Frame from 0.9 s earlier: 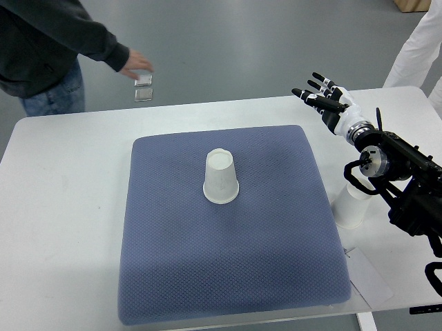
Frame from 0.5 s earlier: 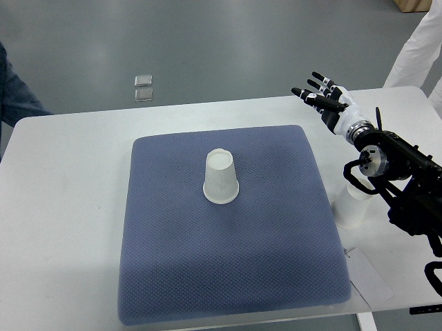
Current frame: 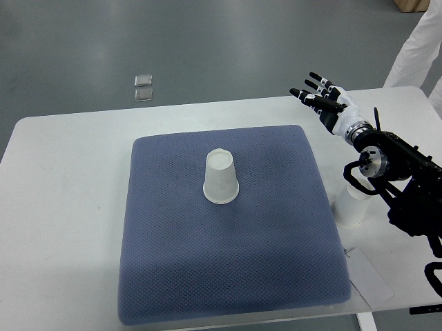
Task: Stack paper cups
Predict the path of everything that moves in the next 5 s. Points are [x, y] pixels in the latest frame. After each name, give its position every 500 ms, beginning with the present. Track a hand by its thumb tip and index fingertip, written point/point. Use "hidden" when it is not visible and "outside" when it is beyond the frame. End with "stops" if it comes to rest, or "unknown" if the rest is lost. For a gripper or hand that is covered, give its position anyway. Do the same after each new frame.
white paper cup: [353, 204] [353, 204] [353, 204] [353, 204] [353, 204] [353, 204] [353, 204] [353, 204] [353, 204] [351, 199] [320, 141]
right robot hand: [291, 90]/[310, 73] [282, 90]/[300, 73] [278, 90]/[297, 73] [271, 120]/[274, 82] [299, 148]/[275, 105] [353, 173]/[315, 135] [369, 194]/[328, 159] [371, 207]/[331, 173] [368, 206]/[336, 183] [363, 198]/[339, 181] [336, 141]/[313, 121]

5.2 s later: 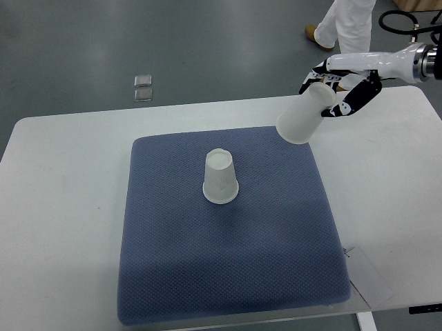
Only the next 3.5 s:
white paper cup: [305, 114] [241, 122] [222, 135] [219, 147] [219, 156] [220, 165] [220, 174] [220, 174]
right robot hand: [323, 114]/[300, 92] [260, 121]/[232, 101] [238, 133]/[209, 117] [233, 144]/[205, 131] [242, 127]/[219, 104] [251, 110]/[234, 77] [261, 94]/[249, 50] [274, 93]/[290, 66]

